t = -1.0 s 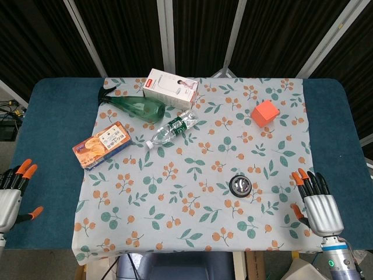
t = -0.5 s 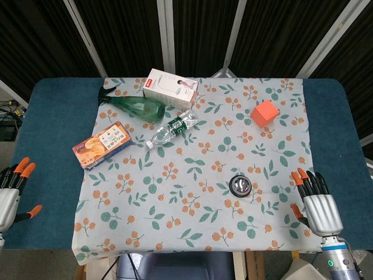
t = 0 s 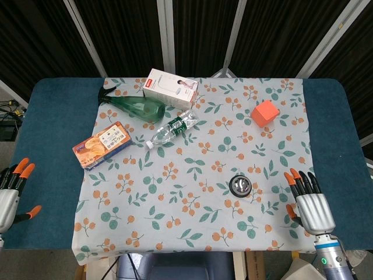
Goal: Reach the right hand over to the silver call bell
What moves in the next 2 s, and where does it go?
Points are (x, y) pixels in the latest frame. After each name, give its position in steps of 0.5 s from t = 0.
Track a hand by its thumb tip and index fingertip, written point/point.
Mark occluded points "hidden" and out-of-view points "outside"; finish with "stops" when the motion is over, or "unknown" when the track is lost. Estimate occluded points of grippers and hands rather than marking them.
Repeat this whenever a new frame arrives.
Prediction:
right robot hand: (287, 205)/(285, 173) (269, 199)/(259, 173) (255, 202)/(243, 177) (250, 206)/(238, 182) (252, 200)/(240, 174)

